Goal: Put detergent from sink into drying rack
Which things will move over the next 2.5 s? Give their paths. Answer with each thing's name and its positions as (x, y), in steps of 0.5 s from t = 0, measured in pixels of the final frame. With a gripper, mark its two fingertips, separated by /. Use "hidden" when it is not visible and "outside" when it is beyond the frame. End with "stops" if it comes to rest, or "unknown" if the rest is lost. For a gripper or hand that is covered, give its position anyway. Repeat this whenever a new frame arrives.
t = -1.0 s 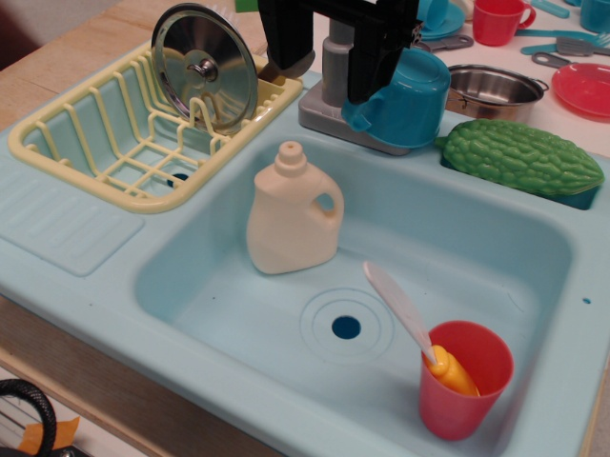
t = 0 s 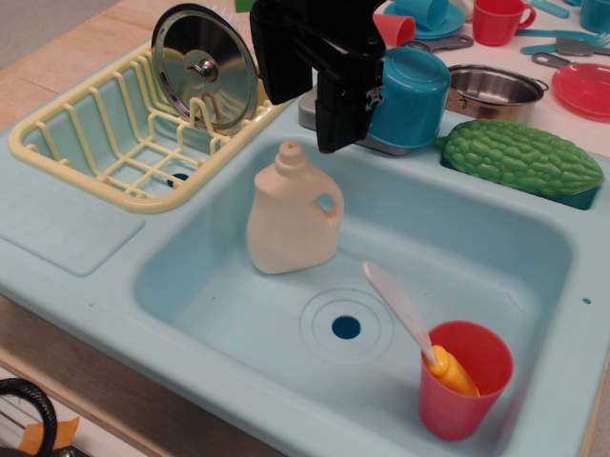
cream detergent bottle: (295, 214) (295, 214) (295, 214) (292, 215) (278, 221) (214, 84)
black robot gripper: (285, 99)/(337, 148) (290, 104)/(338, 155) (286, 135)/(326, 187) (287, 166)/(324, 212) (277, 180)/(304, 208) (223, 40)/(253, 69)

